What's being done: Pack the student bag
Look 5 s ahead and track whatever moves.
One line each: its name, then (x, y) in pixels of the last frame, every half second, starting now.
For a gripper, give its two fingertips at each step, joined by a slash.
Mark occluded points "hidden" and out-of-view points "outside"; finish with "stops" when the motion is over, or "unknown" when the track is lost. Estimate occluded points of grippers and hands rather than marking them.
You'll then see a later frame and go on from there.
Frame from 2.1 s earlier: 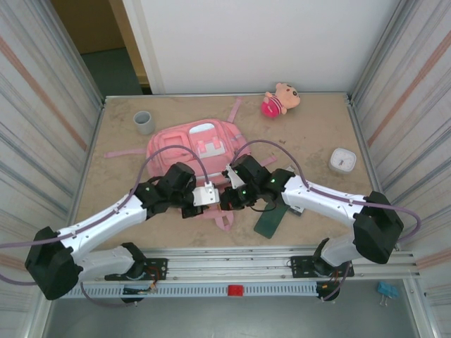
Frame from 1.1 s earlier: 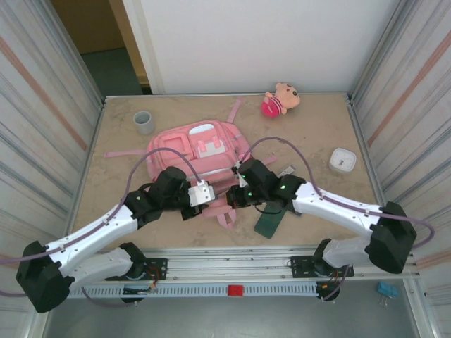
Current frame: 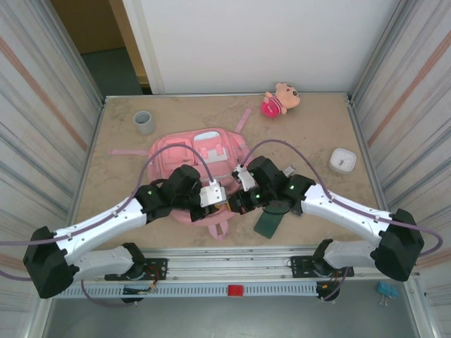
pink backpack: (202, 175) (200, 177) (199, 180) (197, 183) (200, 188) (200, 188) (206, 190) (205, 188) (202, 186) stops
robot's left gripper: (220, 201)/(220, 203) (209, 201)/(209, 202) (206, 202)/(206, 203) (201, 190)/(204, 208) (206, 194)/(209, 216) (215, 192)/(218, 209) (222, 202)/(222, 203) (199, 199)/(199, 200) (201, 177)/(205, 197) (198, 189)/(200, 212) (197, 189)/(197, 209)
robot's right gripper: (228, 206)/(228, 206) (252, 183)/(252, 183) (254, 174)/(254, 174) (248, 165)/(258, 167) (263, 178)/(274, 178) (258, 187)/(268, 188) (252, 191)/(261, 193) (240, 198)/(250, 200) (254, 179)/(266, 183) (270, 188)/(285, 192) (266, 183)/(279, 186)

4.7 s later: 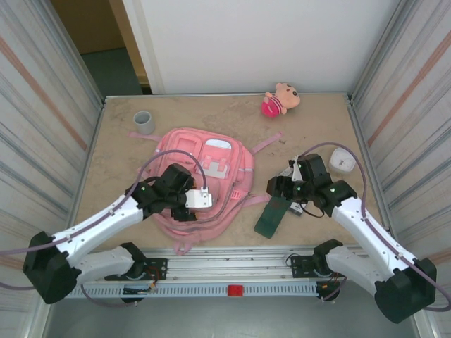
pink backpack: (200, 184) (201, 184) (201, 187) (201, 187) (201, 187) (201, 187) (201, 188) (201, 188) (202, 188) (204, 185) (209, 179)
robot's left gripper: (196, 186)/(197, 210) (197, 198)/(196, 204) (192, 192)/(193, 193) (192, 190)/(192, 191) (192, 189)/(192, 190) (192, 188)/(192, 189) (195, 197)/(195, 197) (199, 200)/(199, 201) (201, 201)/(201, 202) (199, 195)/(199, 195) (201, 181)/(201, 181)
robot's right gripper: (268, 188)/(283, 191) (261, 183)/(275, 185) (240, 173)/(249, 170) (231, 181)/(238, 178) (232, 182)/(235, 180) (237, 178)/(237, 178) (238, 176)/(238, 176) (241, 180)/(241, 180) (243, 180)/(243, 180) (241, 181)/(241, 181) (236, 189)/(236, 189)

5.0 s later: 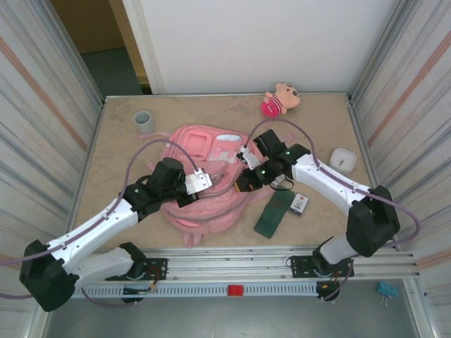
pink backpack: (209, 179) (209, 179) (210, 178) (207, 179) (198, 181) (194, 183) (195, 182) (196, 181) (202, 181) (212, 180) (221, 180)
robot's left gripper: (201, 181)/(201, 181) (206, 179)/(206, 180) (207, 175)/(208, 176) (209, 176)/(209, 176) (205, 182)/(206, 182) (212, 171)/(213, 171) (212, 167)/(212, 167) (210, 165)/(211, 165) (219, 178)/(219, 178) (215, 175)/(216, 176) (205, 156)/(214, 163)
robot's right gripper: (236, 189)/(237, 189) (236, 193)/(239, 193) (235, 191)/(235, 191) (224, 198)/(224, 198) (233, 183)/(233, 183) (227, 191)/(227, 191) (217, 198)/(218, 198) (228, 181)/(240, 181) (225, 176)/(232, 179) (229, 181)/(230, 182) (232, 179)/(232, 179)

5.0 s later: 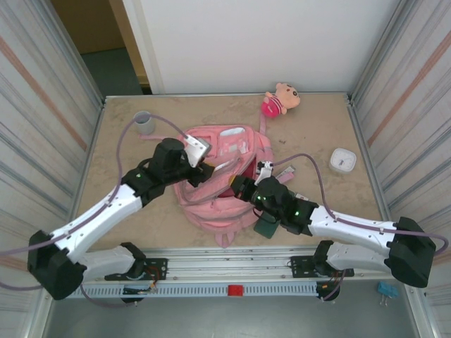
robot's left gripper: (204, 156)/(213, 163) (196, 191)/(207, 194) (202, 198)/(213, 199) (207, 198)/(215, 199) (206, 204)/(216, 205) (207, 200)/(215, 200) (202, 198)/(204, 198) (198, 199)/(200, 199) (202, 199)/(203, 199) (190, 190)/(191, 190) (192, 193)/(193, 193)
robot's right gripper: (231, 179)/(232, 179) (228, 178)/(229, 179) (226, 179)/(226, 179) (225, 179)/(225, 179) (223, 176)/(223, 176) (219, 177)/(220, 177) (221, 174)/(222, 174) (227, 167)/(233, 169) (216, 183)/(220, 185) (224, 165)/(225, 166) (216, 172)/(224, 176)

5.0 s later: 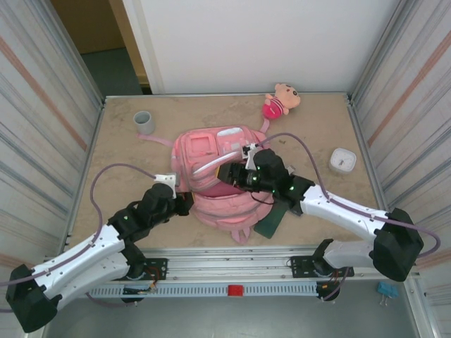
pink backpack: (224, 178) (223, 178) (233, 190) (232, 194) (231, 185) stops
robot's left gripper: (192, 193)/(193, 193) (189, 190)/(189, 190) (168, 177)/(168, 177) (167, 172)/(172, 171) (185, 189)/(193, 188) (197, 190)/(207, 192) (202, 189)/(202, 189) (198, 189)/(200, 189) (198, 188)/(198, 189) (181, 181)/(182, 181) (171, 179)/(181, 177)
robot's right gripper: (217, 172)/(224, 175) (217, 167)/(218, 168) (221, 156)/(222, 156) (222, 159)/(223, 159) (223, 155)/(224, 155) (222, 156)/(223, 156) (227, 152)/(228, 153) (228, 152)/(229, 152) (227, 150)/(228, 151) (227, 153)/(228, 154) (231, 149)/(232, 149)

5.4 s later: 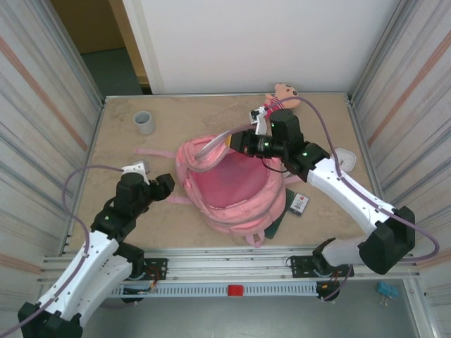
pink backpack: (233, 182) (220, 169) (213, 160) (214, 159) (214, 159) (214, 159) (214, 159) (214, 159) (214, 159) (214, 163) (223, 177)
dark green pencil case: (275, 212) (275, 212) (275, 212) (275, 212) (275, 212) (275, 212) (273, 211) (274, 206) (285, 195) (283, 192) (265, 193)
robot's left gripper: (155, 179)/(169, 174) (147, 182)/(162, 176) (150, 183)/(164, 177) (179, 184)/(193, 181) (202, 182)/(216, 181) (203, 181)/(217, 180) (202, 181)/(217, 180) (198, 167)/(215, 175) (203, 161)/(217, 180) (212, 165)/(213, 166) (214, 164)/(215, 165)
robot's right gripper: (227, 141)/(228, 141) (205, 137)/(206, 137) (192, 154)/(200, 157) (226, 180)/(241, 184) (273, 208)/(296, 215) (264, 209)/(287, 217) (261, 208)/(280, 215) (263, 202)/(279, 208) (282, 186)/(295, 194) (278, 191)/(291, 198) (256, 193)/(268, 198)

